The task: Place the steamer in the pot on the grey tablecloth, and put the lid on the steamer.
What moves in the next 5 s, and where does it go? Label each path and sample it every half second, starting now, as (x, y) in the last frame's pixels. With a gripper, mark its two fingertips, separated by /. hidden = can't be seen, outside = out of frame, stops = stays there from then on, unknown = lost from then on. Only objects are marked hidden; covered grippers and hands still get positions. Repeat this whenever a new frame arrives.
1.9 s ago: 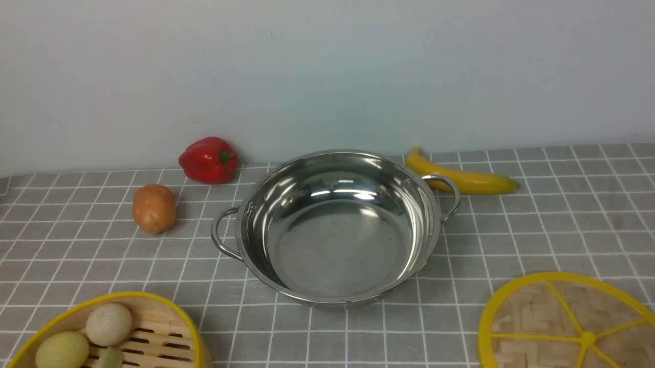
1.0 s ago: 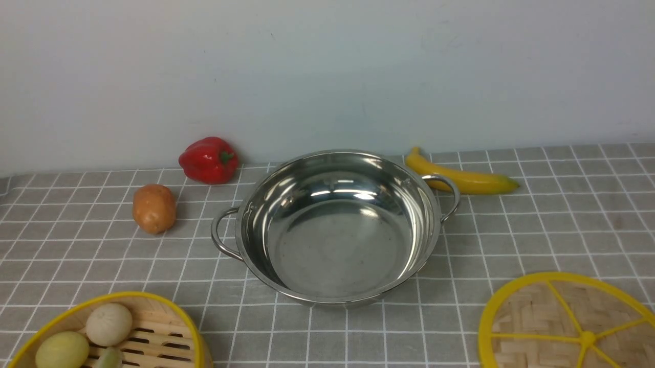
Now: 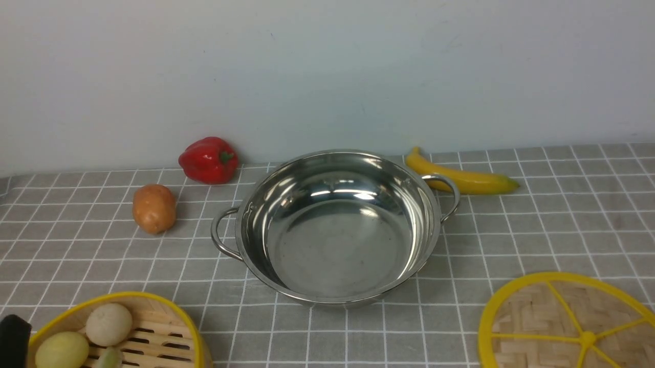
robot's left gripper: outside/(23, 327) outside outside outside (130, 367)/outside (148, 366)/(178, 367) (176, 365)/(203, 367) (179, 366)/outside (190, 363)/outside (181, 367)/outside outside

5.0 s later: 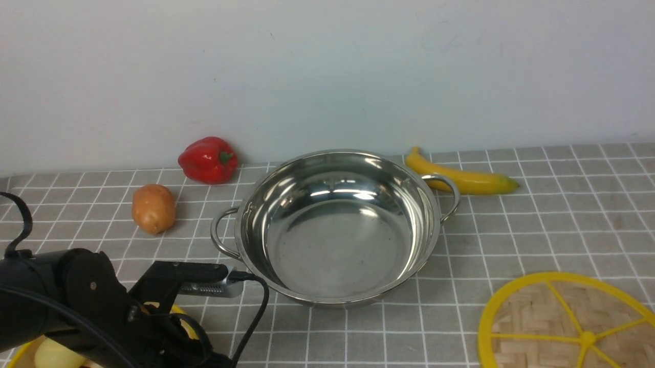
yellow-rimmed bamboo steamer with food: (107, 356) (106, 352) (104, 349) (113, 314) (120, 230) (228, 189) (317, 194) (332, 212) (341, 220) stops
robot's left gripper: outside outside outside (188, 343)/(192, 344) (166, 247)/(170, 249) (287, 224)/(289, 228) (360, 236)/(362, 240) (365, 260)/(366, 264) (373, 274)/(375, 278) (375, 281)/(377, 285) (370, 281)/(372, 285)

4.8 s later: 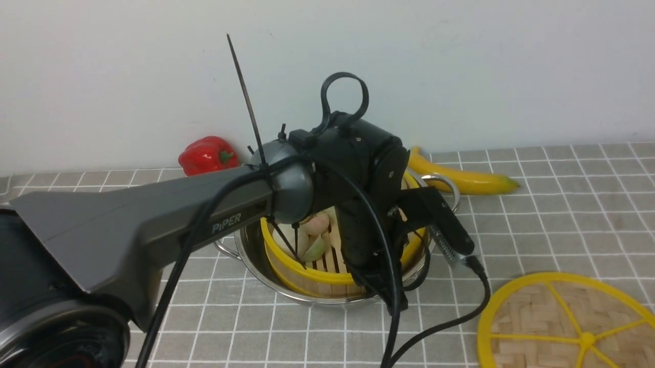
robot's left gripper: (375, 282)/(377, 285) (366, 278)/(368, 282) (367, 269)/(374, 280) (360, 244)/(377, 276) (338, 157)/(351, 174) (302, 81)/(302, 81) (204, 36)/(206, 36) (13, 264)/(18, 264) (17, 365)/(25, 365) outside outside

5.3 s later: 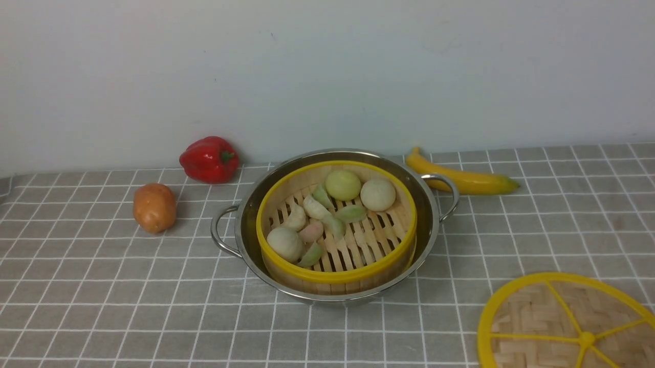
robot's right gripper: outside outside outside outside outside outside (591, 290)/(612, 286) (584, 328)/(605, 320) (580, 343)/(601, 336) (581, 348)/(602, 341) (586, 355)/(600, 350)

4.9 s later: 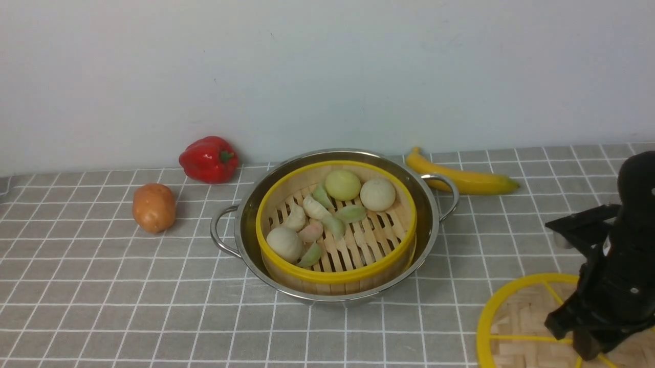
yellow-rimmed woven bamboo lid: (580, 343) (575, 320) (521, 164) (388, 134) (348, 183) (345, 192) (337, 183) (345, 172) (330, 156) (334, 191) (338, 164)
robot's right gripper: (583, 356)/(601, 350) (582, 320)/(595, 316) (539, 151)/(551, 146) (410, 124)/(419, 115) (363, 173)/(369, 164) (357, 181)/(362, 171) (353, 179)/(358, 169) (359, 170)/(364, 160) (348, 147)/(355, 137) (346, 181)/(353, 172) (353, 155)/(360, 146)

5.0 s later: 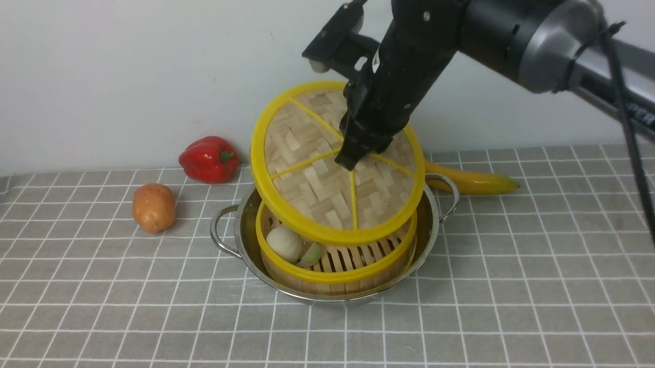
yellow-rimmed woven bamboo lid: (338, 164) (344, 189) (345, 206) (339, 206) (337, 202) (334, 189) (329, 162) (326, 154) (333, 179) (342, 204) (341, 209)
robot's right gripper: (353, 155)/(360, 146) (356, 175)/(366, 168) (358, 193)/(367, 185) (350, 196)/(358, 188) (342, 187)/(350, 178) (335, 184)/(343, 176) (336, 170)/(344, 161) (334, 132)/(344, 124) (342, 167)/(352, 160) (351, 196)/(360, 188) (349, 196)/(357, 188)

